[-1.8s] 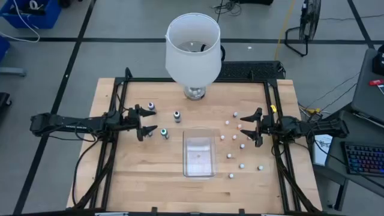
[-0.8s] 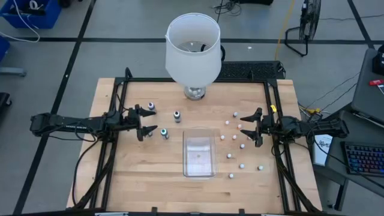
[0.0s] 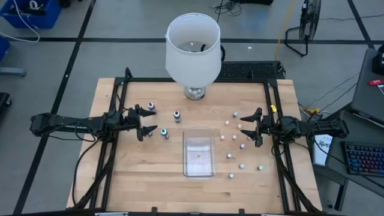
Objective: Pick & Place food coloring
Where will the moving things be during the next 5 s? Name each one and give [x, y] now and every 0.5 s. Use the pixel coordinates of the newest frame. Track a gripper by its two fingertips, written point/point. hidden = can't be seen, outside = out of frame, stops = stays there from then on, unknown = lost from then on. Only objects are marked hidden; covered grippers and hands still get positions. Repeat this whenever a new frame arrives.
robot's right gripper: [239, 130]/[240, 120] [239, 130]/[240, 120] [239, 130]/[240, 120] [242, 125]/[242, 116] [241, 109]/[247, 104] [231, 104]/[239, 97] [233, 115]/[240, 108] [232, 114]/[239, 109] [232, 116]/[237, 111] [233, 115]/[235, 113] [229, 109]/[231, 108]

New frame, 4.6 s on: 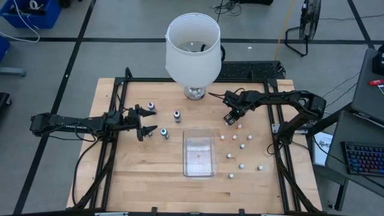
robot's right gripper: [233, 114]/[235, 113] [226, 106]/[228, 105] [202, 110]/[203, 108] [191, 130]/[192, 128] [196, 140]/[196, 138] [202, 142]/[202, 140] [200, 145]/[201, 140] [199, 142]/[201, 137] [219, 123]/[221, 117] [227, 123]/[231, 116] [225, 124]/[229, 117]

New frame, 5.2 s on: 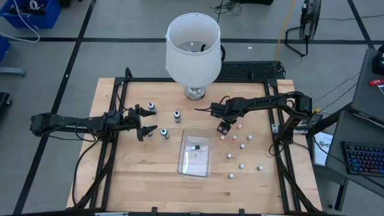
robot's right gripper: [225, 124]/[229, 118] [226, 123]/[229, 119] [224, 121]/[225, 119] [218, 116]/[219, 115] [196, 122]/[196, 119] [189, 146]/[190, 144] [195, 155]/[195, 154] [196, 149]/[196, 147] [193, 143]/[194, 141] [192, 144]/[192, 140] [191, 144]/[192, 137]

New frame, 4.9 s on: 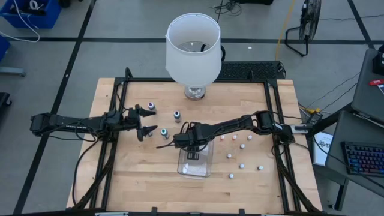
clear plastic container: [196, 153] [196, 153] [196, 153] [196, 153] [195, 153] [193, 153] [185, 154] stops
small green food coloring bottle: hidden hidden [193, 137] [193, 137] [193, 137] [189, 137] [179, 139] stops
small yellow food coloring bottle: hidden [193, 142] [193, 142] [193, 142] [192, 142] [188, 142] [175, 144] stops
small red food coloring bottle: [222, 137] [222, 137] hidden hidden hidden hidden hidden hidden hidden hidden [208, 130]
robot's right gripper: [191, 145]/[192, 138] [201, 139]/[202, 133] [219, 136]/[221, 129] [221, 136]/[223, 130] [220, 137]/[223, 132] [213, 131]/[216, 126] [216, 132]/[220, 127] [218, 134]/[222, 129] [221, 134]/[223, 131] [215, 130]/[216, 129] [210, 128]/[210, 127]

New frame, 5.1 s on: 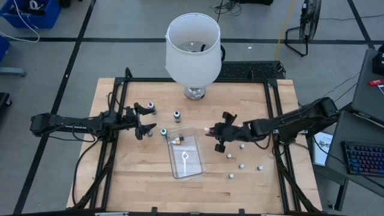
robot's left gripper: [156, 111]/[158, 124] [157, 113]/[157, 126] [157, 121]/[153, 133] [166, 111]/[169, 124] [200, 125]/[198, 141] [206, 127]/[204, 143] [206, 129]/[205, 137] [205, 132]/[205, 135] [183, 129]/[183, 132] [177, 145]/[177, 147] [175, 150]/[175, 152]

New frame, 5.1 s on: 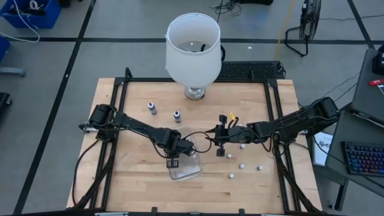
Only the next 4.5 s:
robot's left gripper: [176, 149]/[176, 153] [177, 146]/[177, 155] [181, 139]/[180, 150] [164, 126]/[165, 137] [158, 125]/[159, 134] [157, 129]/[158, 136] [153, 124]/[154, 132] stops
robot's right gripper: [204, 136]/[204, 131] [204, 136]/[204, 131] [213, 131]/[213, 127] [238, 127]/[240, 121] [239, 126]/[243, 120] [236, 126]/[239, 119] [240, 128]/[243, 121] [237, 127]/[240, 121] stops

